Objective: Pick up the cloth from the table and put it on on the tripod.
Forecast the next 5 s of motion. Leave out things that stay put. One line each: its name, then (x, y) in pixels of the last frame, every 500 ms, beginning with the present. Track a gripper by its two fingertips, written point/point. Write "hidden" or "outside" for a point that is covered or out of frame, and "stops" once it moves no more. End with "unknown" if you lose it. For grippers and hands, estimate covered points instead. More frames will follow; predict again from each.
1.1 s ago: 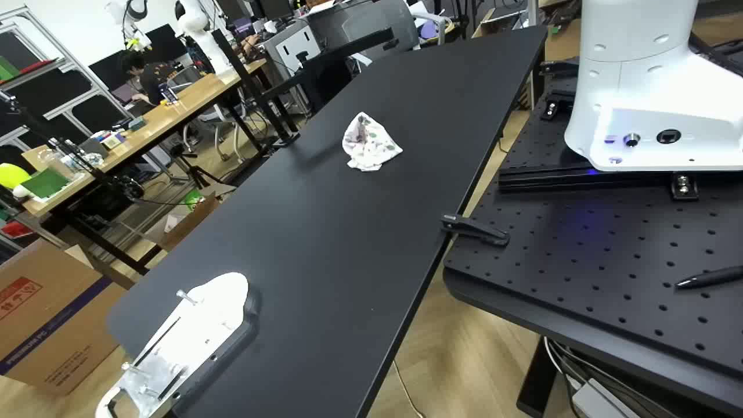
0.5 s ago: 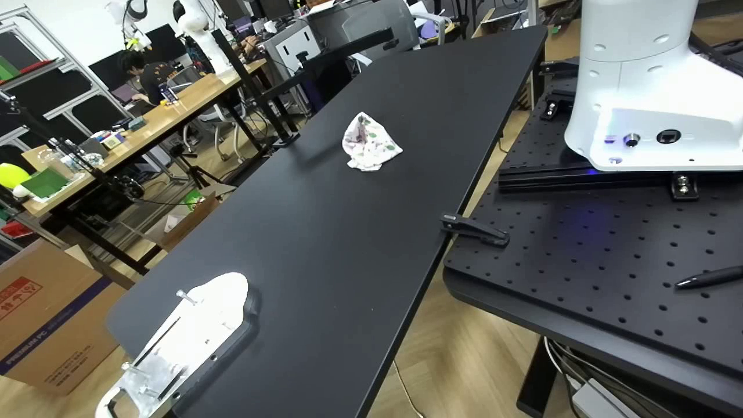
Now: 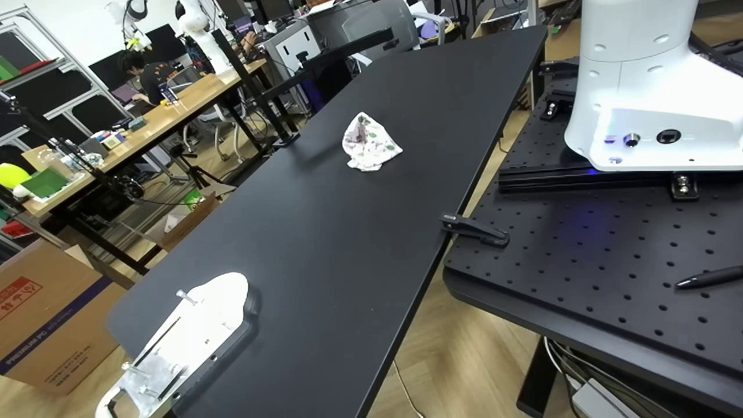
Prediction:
white patterned cloth: (370, 144) (370, 144) (370, 144) (370, 144) (370, 144) (368, 143) (358, 125) (338, 69) (356, 34) (371, 27) (380, 29)
black robot gripper: outside (285, 66)/(313, 46) (319, 104)/(340, 82) (346, 123)/(360, 100) (358, 132)/(368, 113) (357, 129)/(361, 124) (342, 105)/(346, 100) (319, 40)/(322, 37) outside outside outside

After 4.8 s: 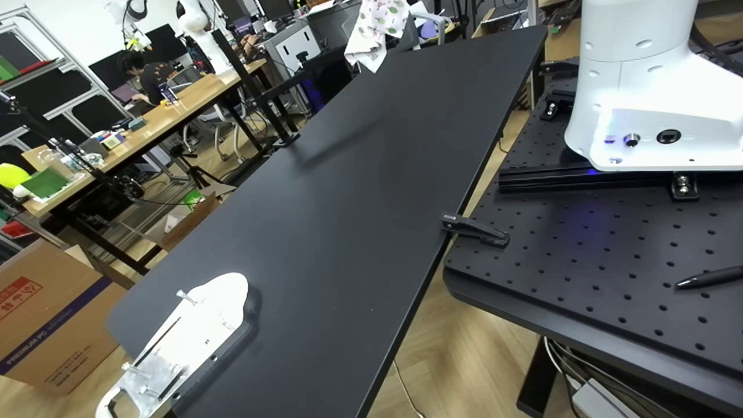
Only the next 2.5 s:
white patterned cloth: (378, 26) (383, 33) (381, 38) stops

